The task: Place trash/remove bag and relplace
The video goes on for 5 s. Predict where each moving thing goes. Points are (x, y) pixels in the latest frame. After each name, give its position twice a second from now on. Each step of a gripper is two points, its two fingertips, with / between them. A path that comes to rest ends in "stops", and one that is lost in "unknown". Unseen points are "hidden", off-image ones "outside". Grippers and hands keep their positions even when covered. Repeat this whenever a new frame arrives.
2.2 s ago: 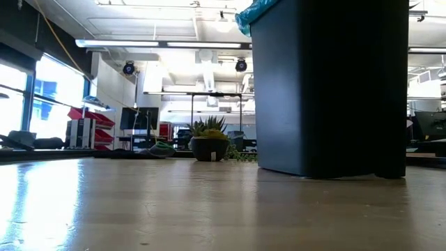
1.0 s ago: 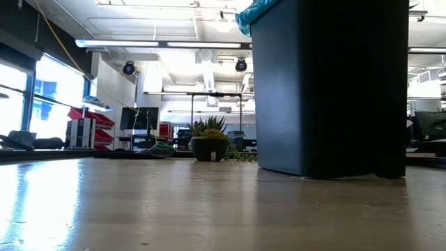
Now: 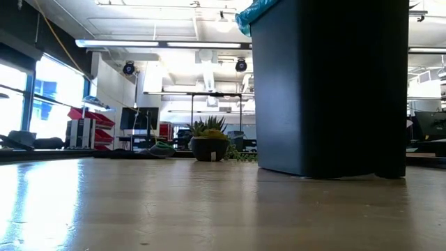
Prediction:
teal trash bag: (254, 13) (254, 13) (254, 13) (254, 13) (254, 13) (254, 13) (254, 13) (250, 13) (246, 13) (242, 13) (245, 10)

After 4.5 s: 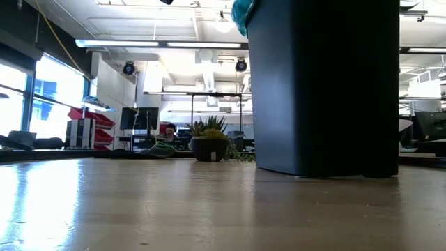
black trash bin: (324, 82) (325, 82) (325, 82) (325, 82) (330, 82) (332, 82) (332, 82) (332, 82) (309, 82) (303, 82) (297, 82)
teal trash bag: (242, 13) (245, 10) (248, 6) hidden hidden hidden hidden hidden hidden hidden hidden

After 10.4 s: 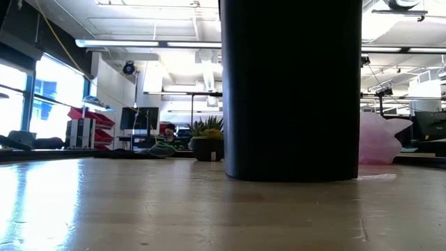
black trash bin: (291, 83) (291, 83) (291, 83) (291, 83) (283, 83) (262, 83) (221, 83) (203, 82) stops
right gripper: outside outside outside outside outside (305, 106)/(307, 99) (262, 76)/(264, 69) outside outside outside outside

